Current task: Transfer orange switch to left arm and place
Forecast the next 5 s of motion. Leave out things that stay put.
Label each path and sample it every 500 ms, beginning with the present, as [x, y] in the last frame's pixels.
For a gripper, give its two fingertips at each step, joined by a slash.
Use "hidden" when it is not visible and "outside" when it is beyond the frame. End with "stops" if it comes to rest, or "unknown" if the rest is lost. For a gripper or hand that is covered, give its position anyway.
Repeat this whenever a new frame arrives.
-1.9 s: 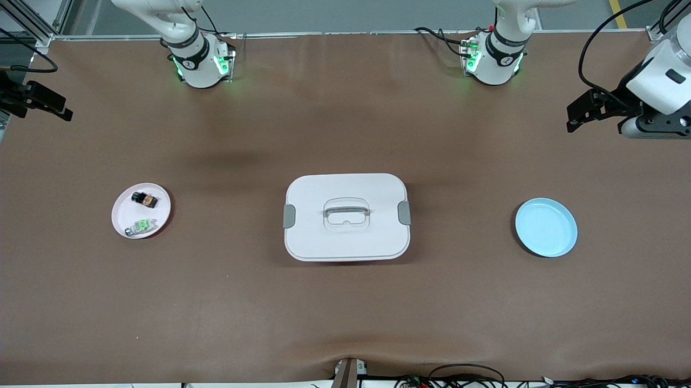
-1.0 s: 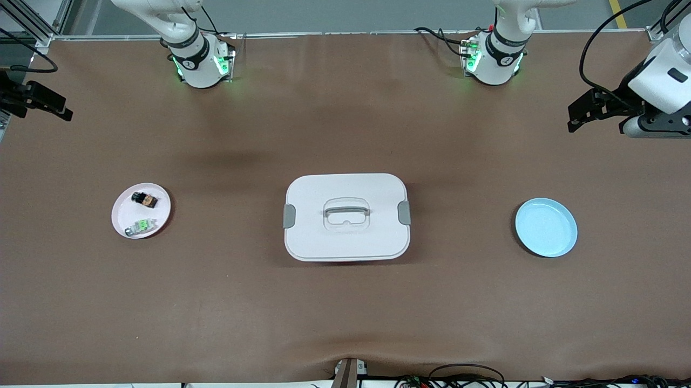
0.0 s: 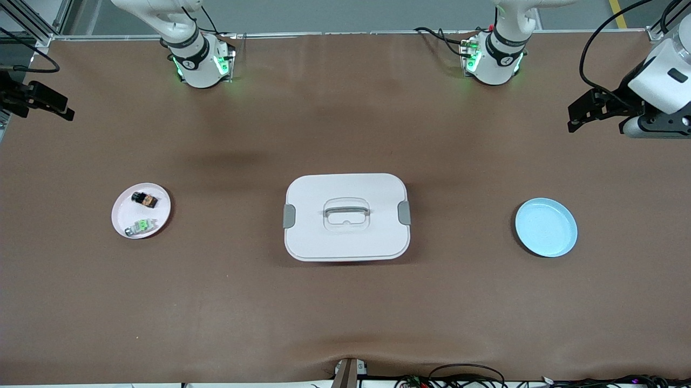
robot's left gripper: [571, 129]/[618, 130] [570, 130]/[617, 131] [570, 130]/[617, 132] [569, 131]/[616, 132] [569, 131]/[616, 133] [569, 131]/[616, 133] [573, 130]/[620, 132] [572, 132]/[619, 133] [570, 133]/[617, 134] [572, 133]/[619, 134] [585, 134]/[632, 133]
robot's right gripper: [29, 114]/[72, 117] [44, 135]/[84, 140] [88, 160]/[120, 164] [111, 177]/[139, 183] [128, 188]/[153, 194] [131, 187]/[155, 193] [131, 191]/[155, 197] [131, 194]/[155, 201] [135, 196]/[153, 201] [136, 194]/[154, 199] [126, 186]/[145, 192]

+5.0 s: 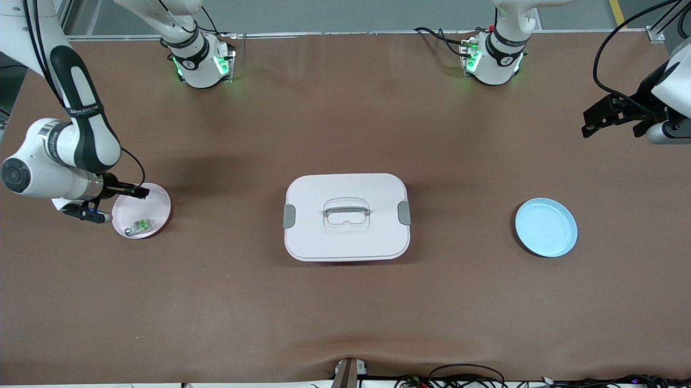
orange and black switch: [139, 192] [142, 173] [166, 154] [224, 135] [287, 121] [333, 120] [366, 122] [378, 124] stops
robot's left gripper: [585, 134]/[632, 134] [581, 133]/[628, 133] [578, 132]/[625, 133] [521, 122]/[562, 131] [460, 109]/[499, 121] [422, 105]/[458, 115] [395, 96]/[428, 102] [396, 87]/[426, 95] [400, 100]/[421, 109] [381, 116]/[398, 123] [372, 118]/[386, 123]
robot's right gripper: [127, 187]/[145, 192] [119, 163]/[140, 170] [147, 138]/[170, 151] [213, 115]/[233, 134] [283, 103]/[298, 126] [332, 106]/[343, 129] [365, 110]/[373, 133] [377, 110]/[385, 134] stops

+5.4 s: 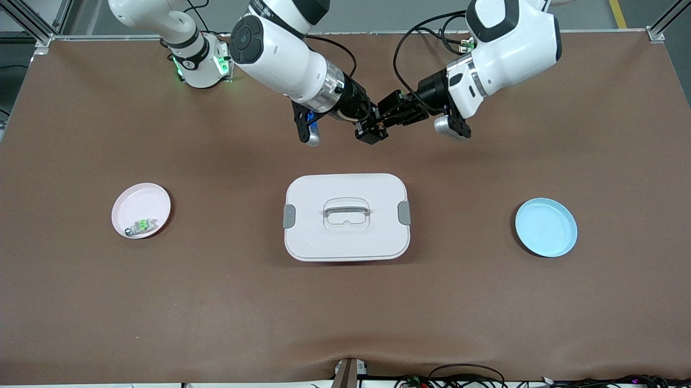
orange and black switch: [378, 125] [378, 125] [378, 125] [385, 134] [403, 148] [432, 166] [457, 176] [481, 186] [511, 198] [529, 208] [539, 217]
robot's left gripper: [368, 122]/[379, 126] [368, 124]/[375, 127] [368, 124]/[375, 127] [370, 127]/[378, 129] [399, 146]/[407, 149] [426, 164]/[436, 167] [451, 170]/[463, 173] [477, 183]/[489, 188] [510, 191]/[519, 199] [528, 199]/[536, 208] [542, 211]/[549, 220]
robot's right gripper: [377, 112]/[385, 136] [376, 113]/[385, 137] [376, 113]/[385, 137] [373, 109]/[384, 141] [368, 109]/[380, 141] [334, 104]/[354, 132] [275, 106]/[302, 125] [207, 117]/[239, 129] [143, 135]/[177, 139] [100, 140]/[136, 143] [69, 139]/[107, 141]

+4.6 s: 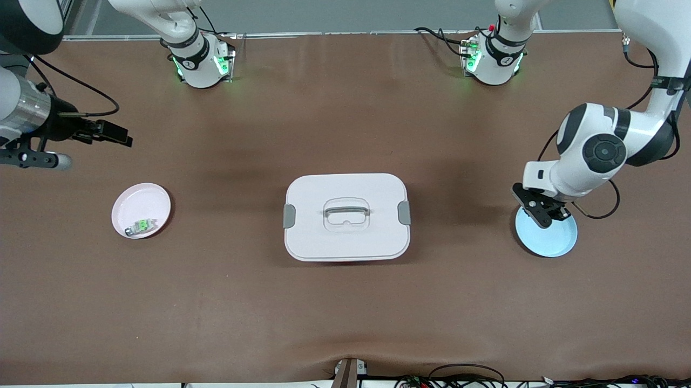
orange and black switch: [531, 210] [542, 220] [543, 224] stops
robot's left gripper: [532, 203]/[540, 212] [544, 213]/[550, 223] [541, 217]/[546, 227] [543, 219]/[547, 229] [550, 217]/[563, 243] [556, 223]/[577, 250] [540, 221]/[568, 244] [537, 225]/[574, 238] [515, 226]/[554, 228] [528, 221]/[568, 219] [549, 190]/[591, 184]
robot's right gripper: [92, 140]/[129, 143] [63, 138]/[101, 141] [50, 137]/[89, 140] [54, 130]/[93, 133] [44, 122]/[83, 125] [41, 124]/[82, 123] [34, 123]/[76, 124] stops

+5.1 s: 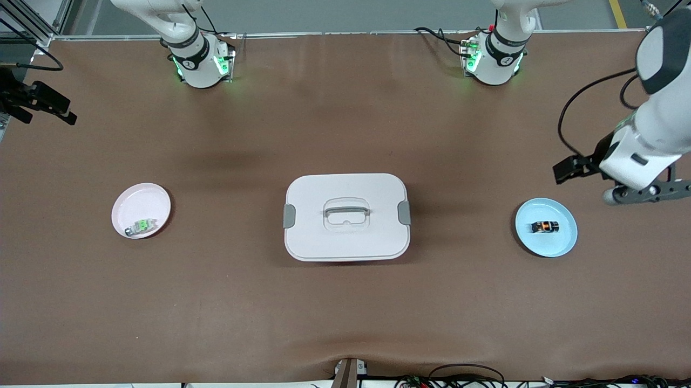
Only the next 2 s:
robot's left gripper: [559, 180]/[601, 175] [565, 144]/[610, 141] [569, 127]/[615, 125] [574, 115]/[620, 115] [576, 114]/[622, 113]

